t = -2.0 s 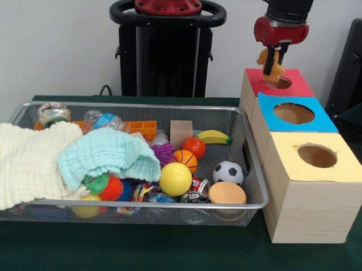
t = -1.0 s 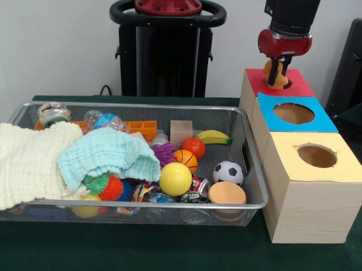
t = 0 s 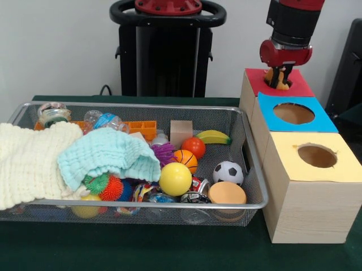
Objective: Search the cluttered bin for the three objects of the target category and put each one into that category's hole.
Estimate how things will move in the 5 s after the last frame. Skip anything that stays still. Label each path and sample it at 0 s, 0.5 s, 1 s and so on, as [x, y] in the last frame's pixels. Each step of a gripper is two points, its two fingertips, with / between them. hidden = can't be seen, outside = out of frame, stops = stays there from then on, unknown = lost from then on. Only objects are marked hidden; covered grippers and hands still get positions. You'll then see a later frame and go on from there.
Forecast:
gripper: [275, 90]/[274, 90] [274, 95]/[273, 95] [272, 105]/[271, 105] [270, 108]/[269, 108] [271, 108]/[268, 108] [275, 107]/[265, 108] [275, 107]/[265, 108] [269, 107]/[269, 107] [270, 104]/[270, 104] [274, 96]/[274, 96] [272, 81]/[272, 81]

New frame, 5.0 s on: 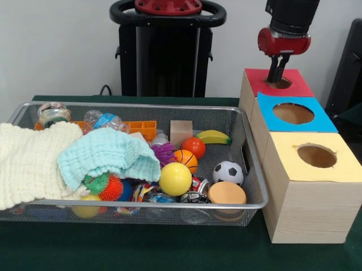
gripper: [272, 81]/[272, 81] [269, 67]/[269, 67] [259, 66]/[259, 66] [243, 69]/[243, 69] [233, 74]/[233, 74] [216, 81]/[216, 81] [202, 90]/[202, 90] [191, 101]/[191, 101] [175, 110]/[175, 110] [160, 113]/[160, 113] [155, 114]/[155, 114]

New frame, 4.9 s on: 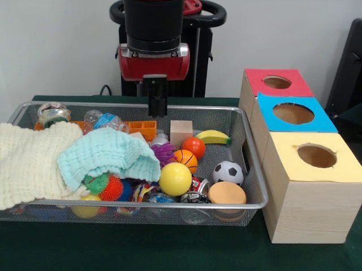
gripper: [155, 114]/[155, 114] [154, 112]/[154, 112] [139, 113]/[139, 113] [122, 120]/[122, 120] [101, 131]/[101, 131] [79, 141]/[79, 141] [47, 144]/[47, 144] [40, 148]/[34, 149] [54, 147]/[20, 150] [55, 146]/[21, 150] [72, 146]/[40, 150]

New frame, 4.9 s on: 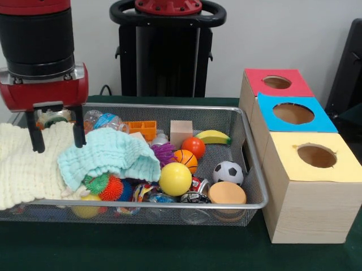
gripper: [69, 146]/[38, 151] [80, 144]/[50, 149] [66, 152]/[37, 157] [68, 167]/[40, 172] [75, 185]/[50, 190] [82, 189]/[57, 194] [74, 177]/[49, 183] [65, 159]/[39, 163] [59, 145]/[35, 150] [69, 142]/[45, 146] [81, 152]/[59, 158]

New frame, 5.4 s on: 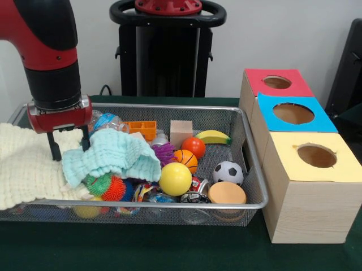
gripper: [83, 155]/[60, 160] [81, 154]/[58, 159] [75, 151]/[52, 155] [84, 151]/[60, 157] [94, 150]/[71, 155] [94, 140]/[71, 146] [80, 132]/[55, 138] [70, 136]/[43, 140] [74, 141]/[49, 147] [81, 154]/[57, 159] [86, 164]/[62, 170]

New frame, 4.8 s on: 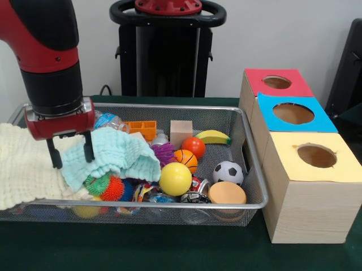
gripper: [84, 161]/[60, 167] [87, 167]/[63, 173] [85, 168]/[60, 174] [79, 170]/[54, 176] [70, 175]/[44, 180] [67, 179]/[42, 184] [56, 173]/[32, 178] [54, 169]/[30, 173] [57, 163]/[33, 168] [57, 158]/[33, 163] [62, 157]/[38, 162]

